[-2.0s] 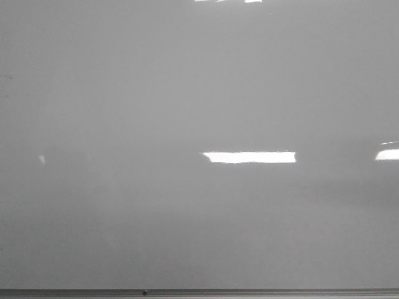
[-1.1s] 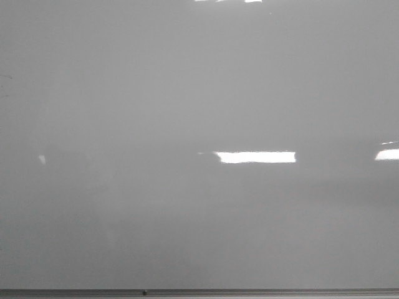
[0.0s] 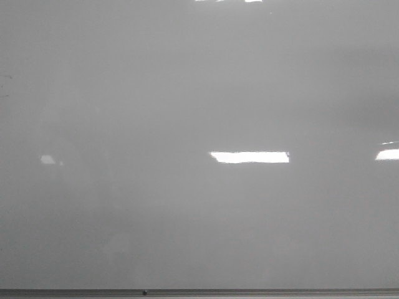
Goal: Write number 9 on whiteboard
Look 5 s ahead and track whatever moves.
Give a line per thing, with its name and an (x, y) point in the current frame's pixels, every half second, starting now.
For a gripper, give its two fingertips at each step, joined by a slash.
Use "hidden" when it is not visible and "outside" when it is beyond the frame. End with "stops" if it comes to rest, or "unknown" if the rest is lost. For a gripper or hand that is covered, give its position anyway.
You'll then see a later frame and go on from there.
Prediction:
whiteboard marker with red ball taped on: hidden hidden hidden hidden hidden hidden (15, 7) (118, 78) (179, 120) (189, 118) (190, 120)
left gripper: outside outside outside outside outside outside (10, 56)/(7, 47) (88, 133)/(86, 121) (134, 175)/(134, 163) (148, 174)/(148, 161) (147, 178)/(148, 164)
right gripper: outside outside outside outside outside outside outside outside (333, 139)/(318, 84) (231, 141)/(228, 93) (226, 125)/(218, 102)

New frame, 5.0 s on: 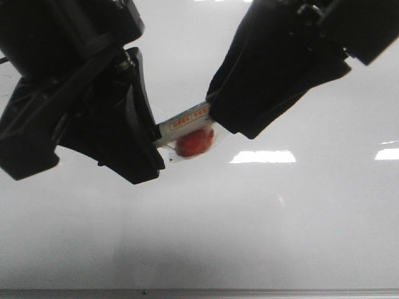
whiteboard marker with red ball taped on: (190, 120) (354, 33) (302, 29) (247, 56) (270, 53) (288, 88) (289, 129) (274, 118) (272, 116) (249, 101) (209, 73)
left gripper: (147, 178)/(148, 164) (32, 68)/(40, 52) (33, 63)/(39, 48) (36, 62)/(41, 46) (38, 58)/(43, 43) (38, 57)/(44, 42) (46, 47)/(51, 31) (143, 102)/(155, 81) (214, 148)/(221, 129) (202, 129)/(209, 112) (166, 101)/(172, 84)
right gripper: (226, 125)/(218, 103) (388, 28)/(385, 14) (322, 34)/(318, 21) (264, 64)/(260, 51) (287, 59)/(282, 46) (305, 104)/(301, 89) (308, 152)/(304, 132) (332, 149)/(318, 118) (332, 148)/(317, 117) (337, 138)/(323, 102) (361, 110)/(353, 72)

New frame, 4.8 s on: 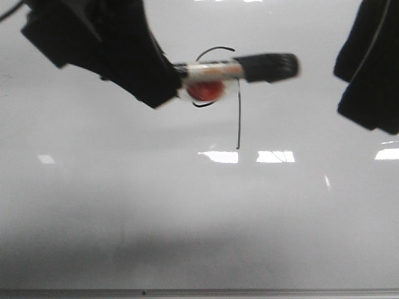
right gripper: (355, 120)/(345, 76) (373, 88)/(372, 64) (383, 69)/(388, 57) outside outside outside outside outside outside outside outside

